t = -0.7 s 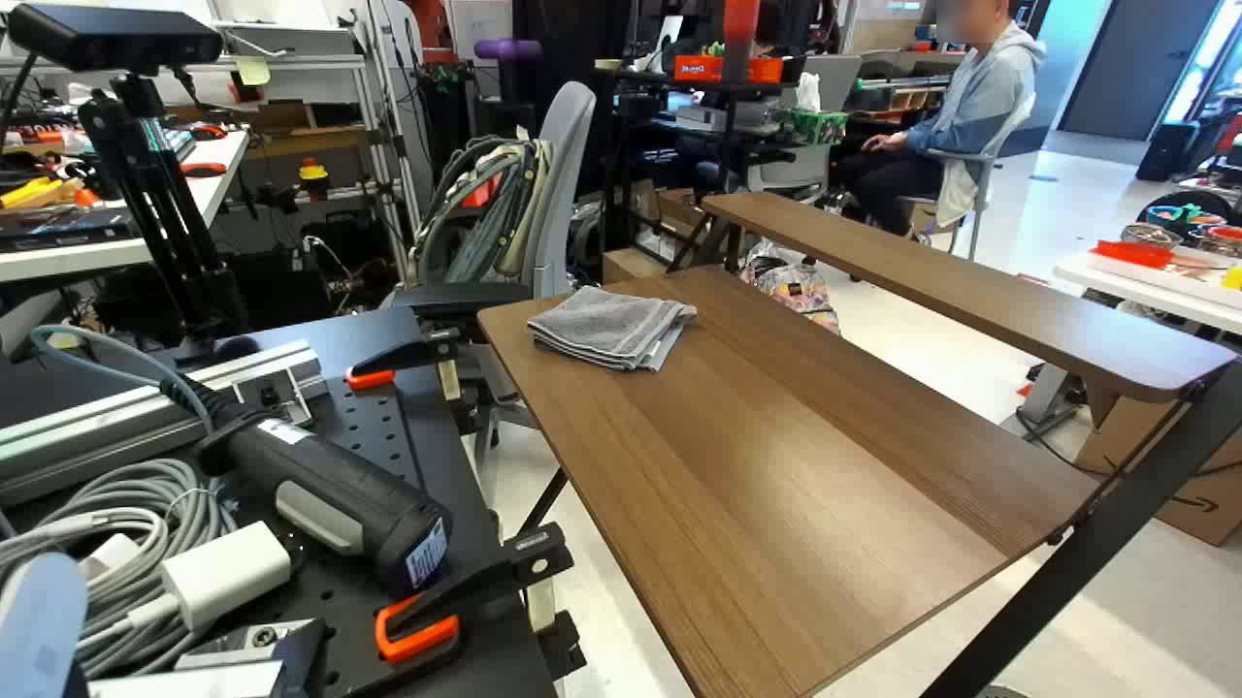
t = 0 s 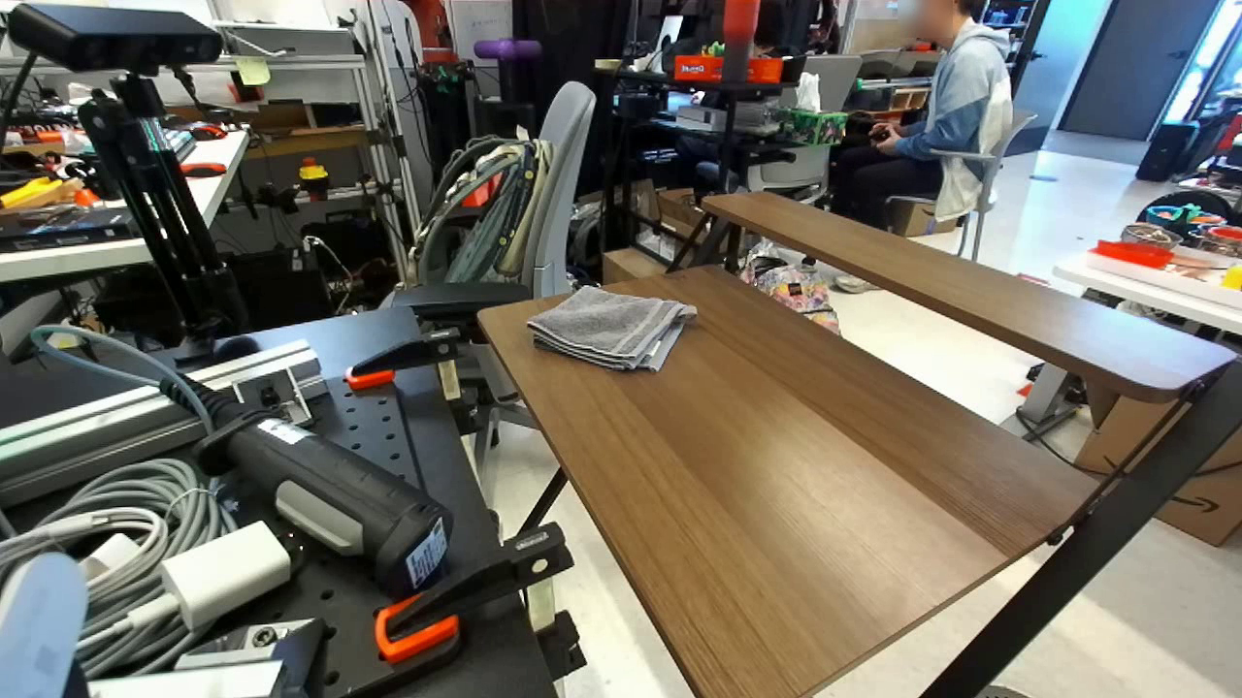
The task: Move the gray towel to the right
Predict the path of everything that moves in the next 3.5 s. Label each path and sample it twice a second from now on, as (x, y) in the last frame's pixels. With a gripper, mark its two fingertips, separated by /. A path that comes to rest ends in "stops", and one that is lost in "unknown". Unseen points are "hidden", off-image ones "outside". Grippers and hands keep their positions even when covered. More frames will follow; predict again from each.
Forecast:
gray towel: (611, 326) (611, 326) (611, 326) (611, 326) (611, 326) (626, 331) (656, 342) (686, 353)
gripper: outside/(568, 27) outside/(567, 27) (570, 96)/(548, 110) (579, 209)/(545, 205) (610, 274)/(573, 260) (620, 315)/(583, 298) (650, 339)/(611, 324) (690, 351)/(651, 336)

